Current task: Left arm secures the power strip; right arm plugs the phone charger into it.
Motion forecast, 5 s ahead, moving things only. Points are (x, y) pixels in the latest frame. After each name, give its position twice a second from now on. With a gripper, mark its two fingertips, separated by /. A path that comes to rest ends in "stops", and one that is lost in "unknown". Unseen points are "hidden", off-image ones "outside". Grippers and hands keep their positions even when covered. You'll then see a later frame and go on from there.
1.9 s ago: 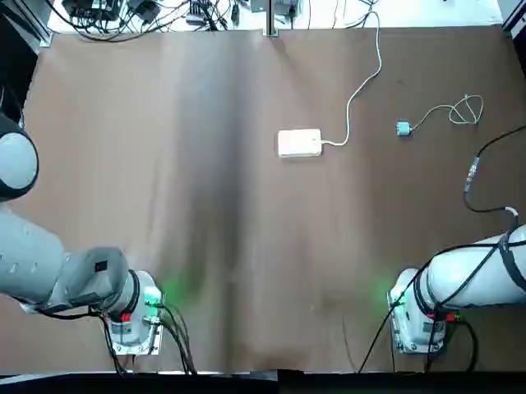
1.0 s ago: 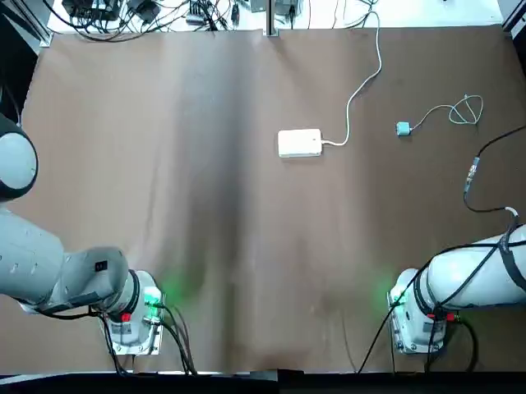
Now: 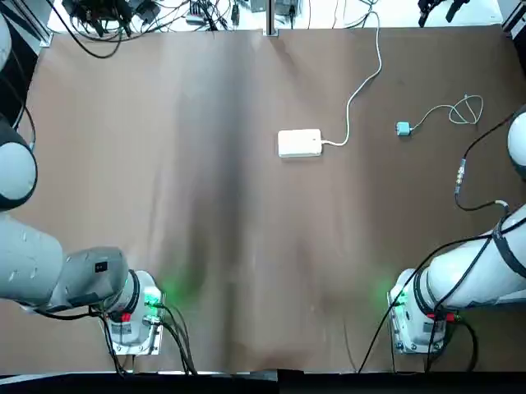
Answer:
left gripper: (102, 34)/(130, 34) (141, 64)/(159, 61) (182, 80)/(185, 77) (208, 89)/(210, 86) (237, 107)/(238, 103) (254, 108)/(257, 104) (282, 121)/(284, 117) (283, 127)/(285, 124) (285, 134)/(286, 130) (286, 138)/(288, 135) (286, 139)/(288, 135)
right gripper: (422, 26)/(449, 21) (430, 29)/(453, 17) (447, 53)/(450, 45) (443, 75)/(440, 62) (438, 98)/(431, 81) (430, 116)/(421, 96) (419, 126)/(410, 104) (416, 131)/(407, 108) (413, 135)/(405, 112) (409, 139)/(403, 116) (408, 140)/(401, 118)

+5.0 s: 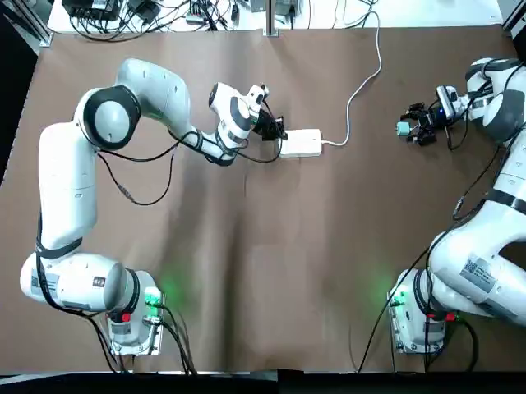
light blue phone charger with white cable: (404, 129) (404, 129) (404, 129) (403, 128) (403, 128) (402, 127) (406, 115) (414, 83) (413, 61) (405, 44) (375, 44)
right gripper: (408, 140)/(401, 118) (407, 140)/(400, 119) (406, 140)/(400, 119) (405, 138)/(400, 120) (404, 136)/(400, 121) (402, 134)/(400, 121) (406, 122)/(403, 109) (414, 90)/(412, 78) (414, 65)/(412, 57) (406, 46)/(404, 41) (373, 44)/(378, 43)

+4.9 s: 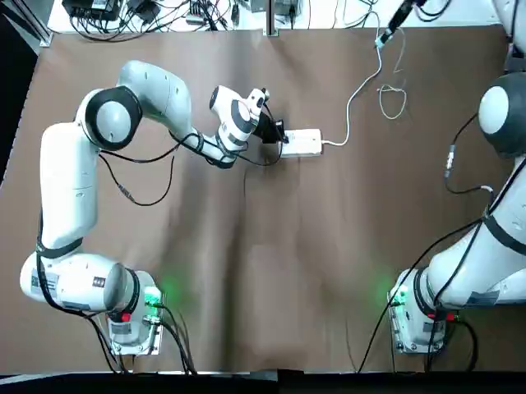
light blue phone charger with white cable: (382, 40) (355, 53) (335, 64) (329, 76) (320, 98) (317, 112) (311, 127) (309, 132) (307, 135) stops
right gripper: (381, 41)/(385, 39) (351, 53)/(359, 52) (329, 66)/(342, 64) (322, 77)/(335, 77) (314, 98)/(327, 99) (310, 113)/(323, 114) (304, 128)/(317, 129) (302, 134)/(314, 134) (300, 137)/(313, 137) stops

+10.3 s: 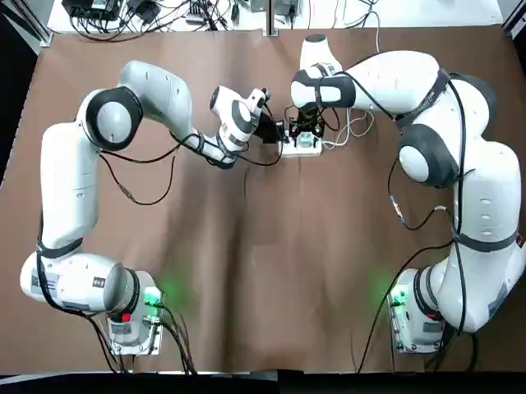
left gripper: (286, 142)/(288, 139) (286, 142)/(288, 139) (287, 140)/(289, 136) (288, 133)/(290, 129) (286, 117)/(288, 114) (274, 104)/(276, 101) (252, 93)/(255, 90) (221, 76)/(225, 74) (185, 54)/(198, 53) outside outside
right gripper: (295, 146)/(315, 147) (298, 125)/(320, 126) (323, 86)/(347, 90) (357, 51)/(382, 58) (382, 26)/(409, 32) (399, 3)/(427, 11) outside outside outside outside outside

